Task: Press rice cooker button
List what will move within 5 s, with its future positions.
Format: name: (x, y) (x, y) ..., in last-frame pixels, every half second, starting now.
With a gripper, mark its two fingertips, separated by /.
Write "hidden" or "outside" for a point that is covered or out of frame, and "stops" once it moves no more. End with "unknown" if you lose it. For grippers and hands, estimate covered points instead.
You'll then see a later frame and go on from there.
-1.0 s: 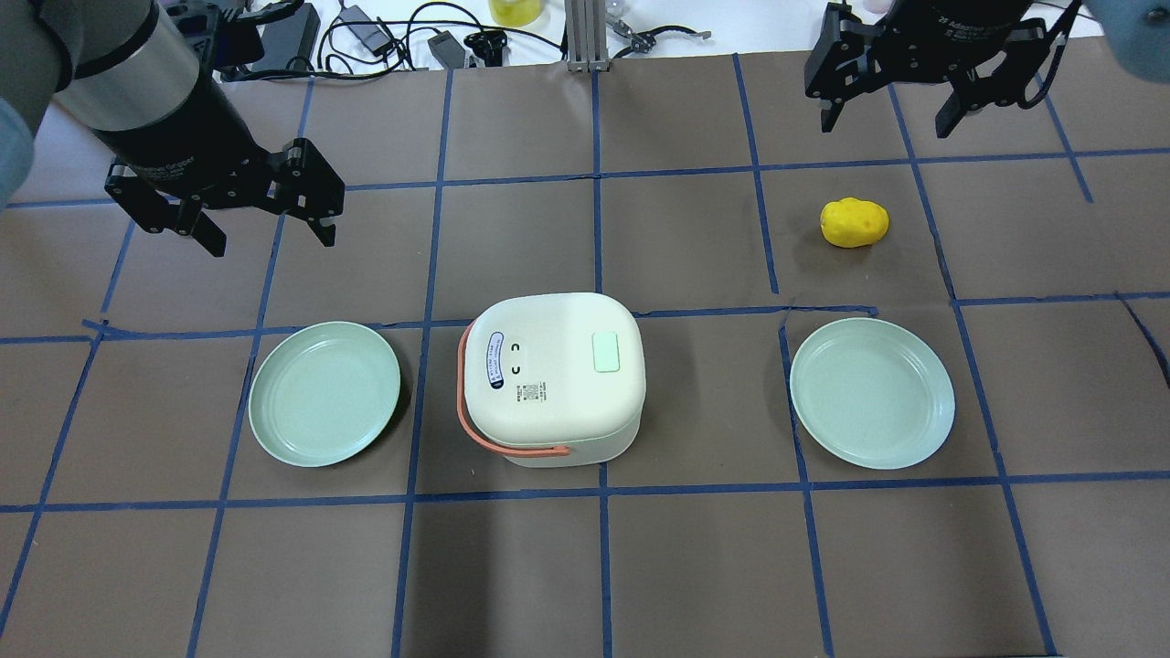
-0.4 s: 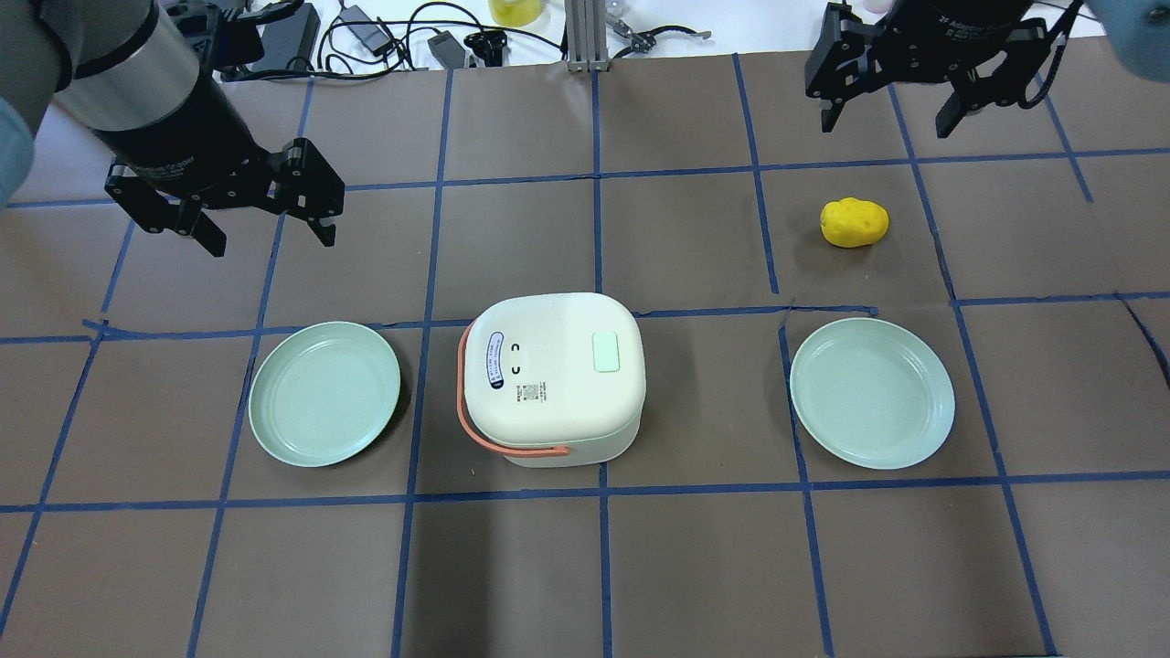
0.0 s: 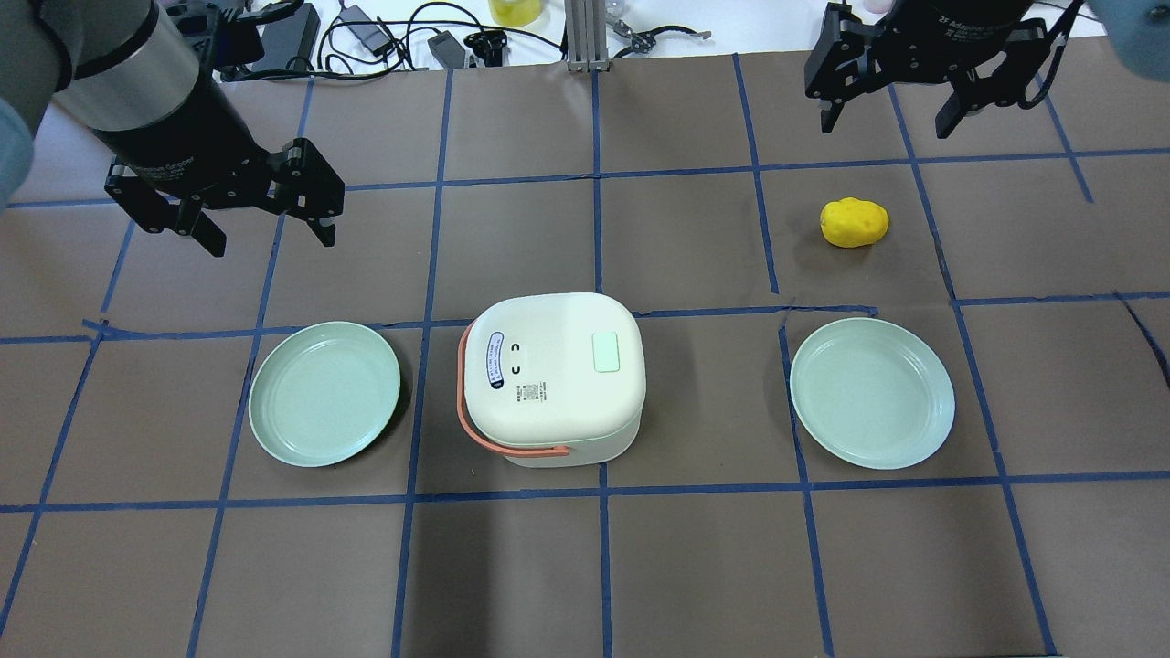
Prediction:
robot's right gripper: (830, 122)/(937, 128) (829, 124)/(935, 130) (820, 127)/(925, 129) (822, 134)/(901, 135) (797, 161)/(807, 161) (682, 242)/(682, 242) (627, 301)/(628, 301) (617, 339)/(618, 339) (616, 354)/(616, 354) (612, 350)/(622, 350) (599, 289)/(667, 287)

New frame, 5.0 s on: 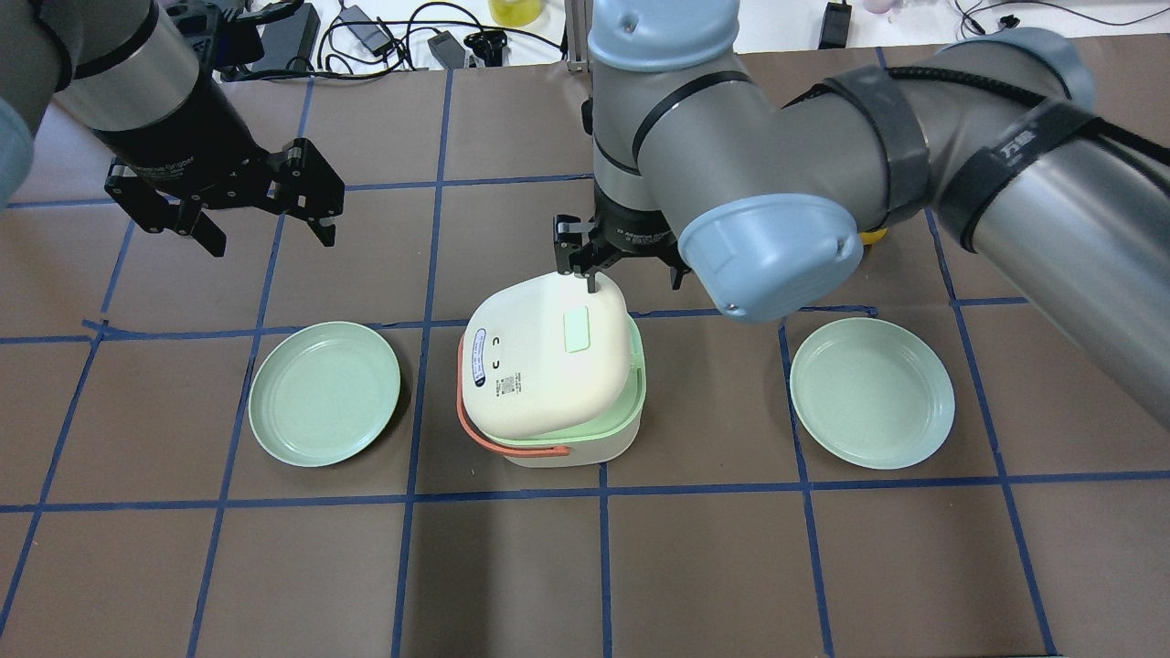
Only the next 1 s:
white rice cooker lid: (547, 355) (456, 334) (452, 334)
robot's right gripper: (601, 283)/(673, 281) (660, 210)/(752, 201) (754, 150)/(852, 140)

